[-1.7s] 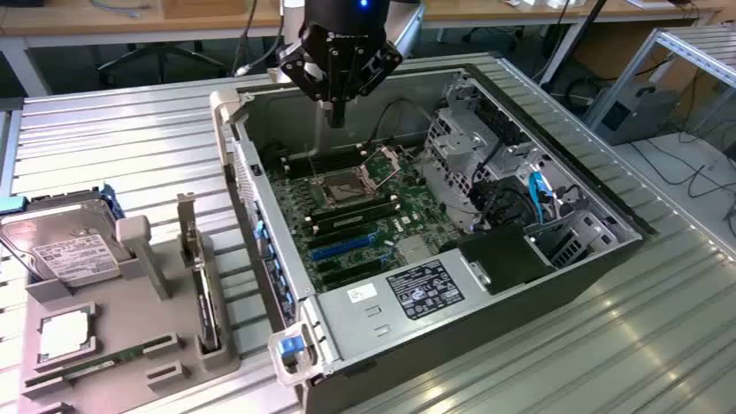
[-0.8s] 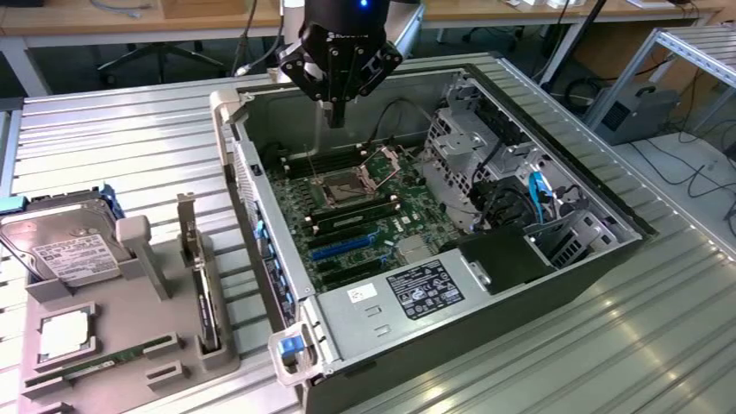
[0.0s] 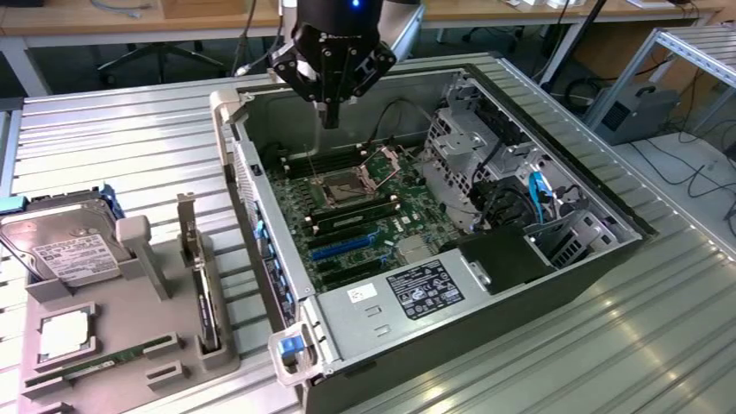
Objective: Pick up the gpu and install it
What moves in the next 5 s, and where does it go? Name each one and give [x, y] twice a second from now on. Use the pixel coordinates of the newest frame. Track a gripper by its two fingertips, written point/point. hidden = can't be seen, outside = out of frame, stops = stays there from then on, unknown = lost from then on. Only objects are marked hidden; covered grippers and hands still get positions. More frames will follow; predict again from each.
gripper: [329, 119]/[329, 119] [321, 120]/[320, 120] [310, 122]/[309, 122] [302, 123]/[301, 123] [297, 124]/[296, 124] [290, 125]/[290, 125] [286, 126]/[285, 126] [284, 126]/[283, 126] [281, 127]/[281, 127] [270, 129]/[269, 129] [262, 130]/[261, 130]

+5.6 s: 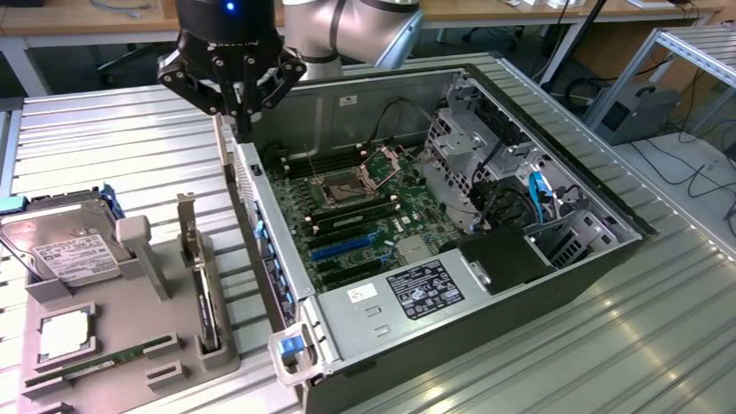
gripper: [245, 133]/[244, 133] [225, 136]/[225, 136] [200, 141]/[199, 141] [186, 143]/[185, 143] [175, 145]/[174, 145] [174, 145]/[174, 145] [174, 145]/[174, 145] [175, 150]/[175, 150] [177, 161]/[177, 161] [180, 176]/[179, 176] [182, 187]/[181, 187]

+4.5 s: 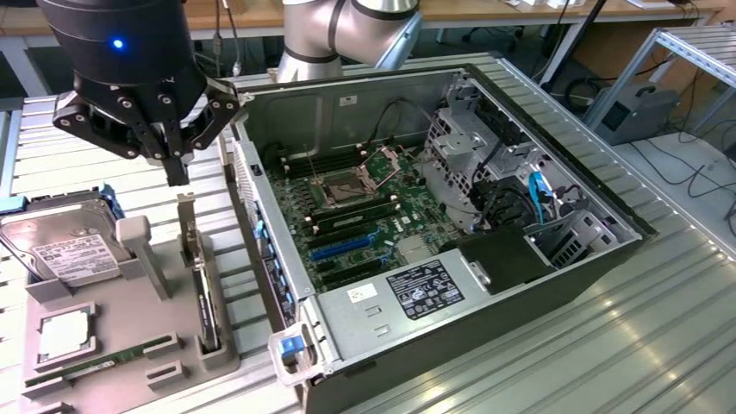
gripper: [180, 176]/[179, 176] [182, 187]/[181, 187] [183, 197]/[183, 198] [185, 211]/[184, 212] [182, 217]/[181, 217] [180, 222]/[180, 222] [181, 222]/[180, 222] [181, 222]/[180, 222] [187, 221]/[173, 224] [197, 219]/[163, 225] [199, 226]/[166, 233]

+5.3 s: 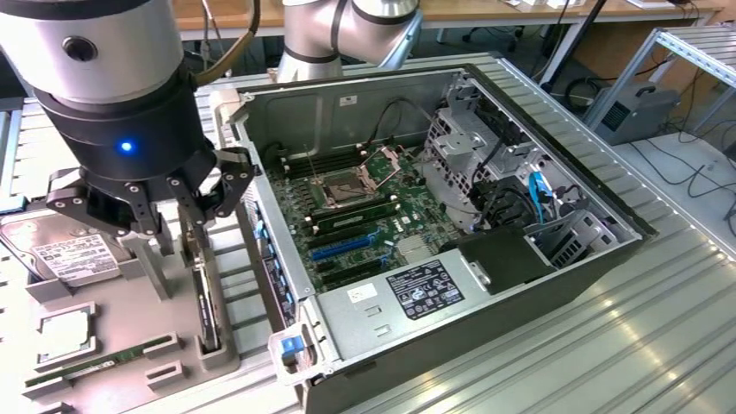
gripper: [202, 237]/[171, 243] [205, 246]/[175, 252] [208, 255]/[179, 261] [211, 262]/[183, 269] [212, 270]/[185, 276] [213, 273]/[186, 279] [214, 276]/[188, 282] stops

